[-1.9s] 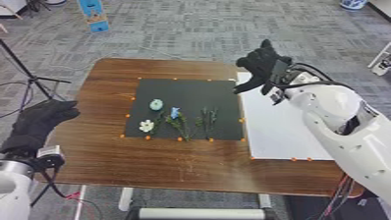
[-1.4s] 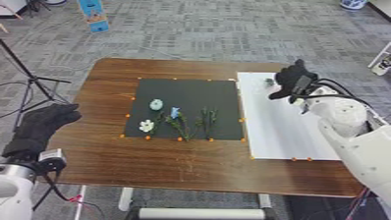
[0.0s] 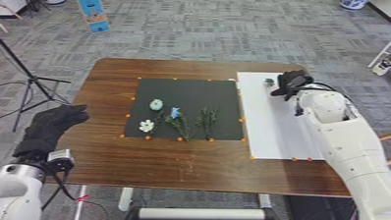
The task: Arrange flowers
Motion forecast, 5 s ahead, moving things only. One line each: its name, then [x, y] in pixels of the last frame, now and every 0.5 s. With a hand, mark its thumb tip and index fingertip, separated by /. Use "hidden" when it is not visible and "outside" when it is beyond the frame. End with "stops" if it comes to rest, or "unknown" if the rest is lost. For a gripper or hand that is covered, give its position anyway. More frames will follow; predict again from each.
pink flower: [276, 92] hidden hidden hidden [207, 91] [200, 96] [195, 103] [190, 111] stops
right hand: [272, 94]/[280, 83] [275, 87]/[278, 75] [271, 82]/[270, 70] [241, 88]/[238, 77] [211, 94]/[207, 84] [200, 100]/[195, 88] [196, 106]/[191, 94] [192, 112]/[187, 100] [195, 112]/[189, 97] [217, 91]/[215, 76] [250, 84]/[258, 69]

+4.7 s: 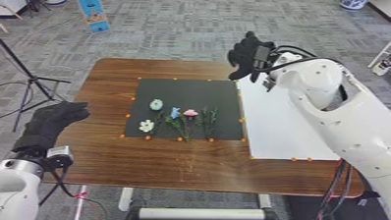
cream rose: hidden hidden [296, 98] [296, 98] [296, 98] [297, 98] [297, 97] [280, 83] [260, 80] [235, 92] [210, 104]
left hand: [65, 102]/[87, 104] [65, 105]/[87, 107] [66, 108]/[88, 109] [67, 108]/[89, 109] [68, 108]/[90, 109] [69, 109]/[91, 110] [69, 109]/[91, 111] [65, 109]/[87, 110] [63, 108]/[85, 109] [64, 106]/[86, 107] [65, 103]/[87, 105]
right hand: [230, 78]/[232, 62] [264, 88]/[276, 74] [291, 96]/[312, 84] [295, 96]/[315, 85] [290, 100]/[308, 89] [291, 100]/[304, 90] [292, 99]/[300, 90] [279, 88]/[286, 78] [262, 85]/[268, 75] [236, 96]/[242, 86] [211, 106]/[216, 96]

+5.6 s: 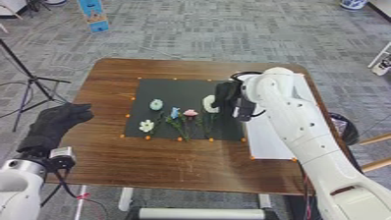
cream rose: [211, 104] [203, 104] stops
left hand: [68, 103]/[91, 105] [68, 103]/[91, 105] [65, 104]/[87, 106] [63, 105]/[86, 107] [67, 105]/[90, 107] [72, 105]/[94, 106] [74, 104]/[96, 105] [76, 104]/[99, 104] [79, 103]/[101, 104] stops
right hand: [212, 106]/[217, 94] [208, 105]/[216, 91] [224, 80]/[234, 67] [248, 70]/[261, 55] [257, 79]/[272, 63] [256, 79]/[271, 66] [257, 77]/[272, 65] [258, 80]/[272, 70] [258, 84]/[271, 75] [261, 85]/[271, 78] [266, 83]/[269, 75]

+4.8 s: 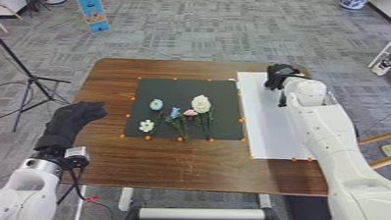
dark green flower: [269, 84] [271, 76] hidden hidden hidden [222, 117] [221, 118] [220, 119] stops
left hand: [82, 102]/[104, 103] [79, 102]/[102, 103] [71, 101]/[94, 102] [72, 100]/[96, 102] [74, 101]/[97, 102] [76, 100]/[99, 103] [76, 101]/[99, 103] [76, 101]/[98, 103] [73, 102]/[96, 102] [64, 100]/[89, 100] [55, 99]/[82, 98]
right hand: [265, 85]/[269, 79] [269, 79]/[268, 68] [270, 67]/[275, 56] [247, 92]/[251, 81] [230, 108]/[234, 97] [221, 115]/[225, 105] [218, 114]/[224, 103] [216, 112]/[225, 98] [223, 109]/[232, 93] [266, 104]/[260, 86] [310, 99]/[288, 79]

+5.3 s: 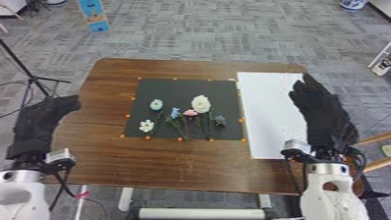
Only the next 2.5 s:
left hand: [49, 98]/[78, 97] [23, 94]/[56, 93] [17, 93]/[51, 92] [15, 93]/[49, 92] [19, 92]/[52, 90] [22, 92]/[54, 89]
right hand: [336, 97]/[305, 75] [344, 104]/[308, 85] [345, 106]/[308, 87] [345, 106]/[308, 86] [346, 106]/[309, 86] [345, 105]/[299, 95]

